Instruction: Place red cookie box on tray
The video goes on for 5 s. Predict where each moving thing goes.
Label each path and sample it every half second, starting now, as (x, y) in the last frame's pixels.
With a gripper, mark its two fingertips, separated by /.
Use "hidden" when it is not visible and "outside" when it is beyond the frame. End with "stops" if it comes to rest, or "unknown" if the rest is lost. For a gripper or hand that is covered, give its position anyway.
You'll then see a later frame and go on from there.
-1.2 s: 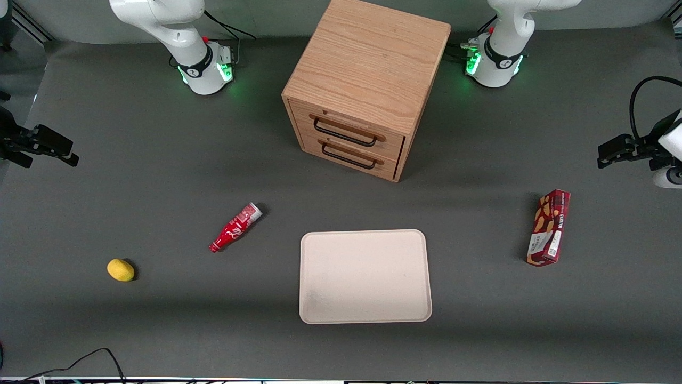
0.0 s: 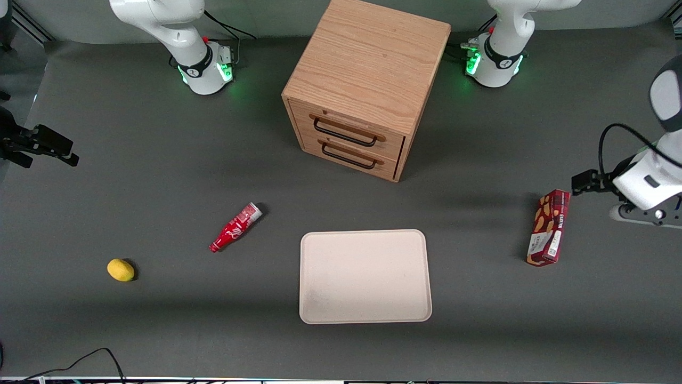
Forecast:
red cookie box: (548, 227) (548, 227) (548, 227) (548, 227) (548, 227) (549, 228) (557, 227) (603, 199) (528, 214) (465, 242) (414, 271)
gripper: (575, 193)/(617, 198) (564, 223)/(601, 229) (544, 232)/(577, 240) (538, 232)/(569, 241) (542, 236)/(557, 240) (547, 238)/(550, 238) (554, 239)/(556, 240) (604, 214)/(608, 215) (545, 222)/(549, 222) (427, 270)/(430, 271) (410, 283)/(413, 284)

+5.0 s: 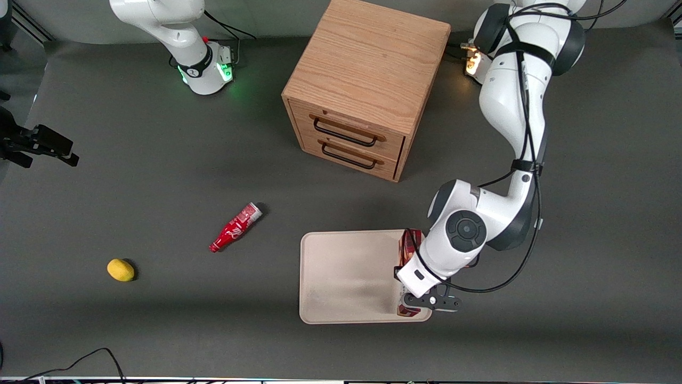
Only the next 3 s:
gripper: (410, 284)/(413, 284) (410, 288)/(413, 288) (404, 291)/(421, 292) (403, 287)/(435, 291) (447, 263)/(486, 266) (535, 211)/(580, 212) (609, 160)/(659, 163)

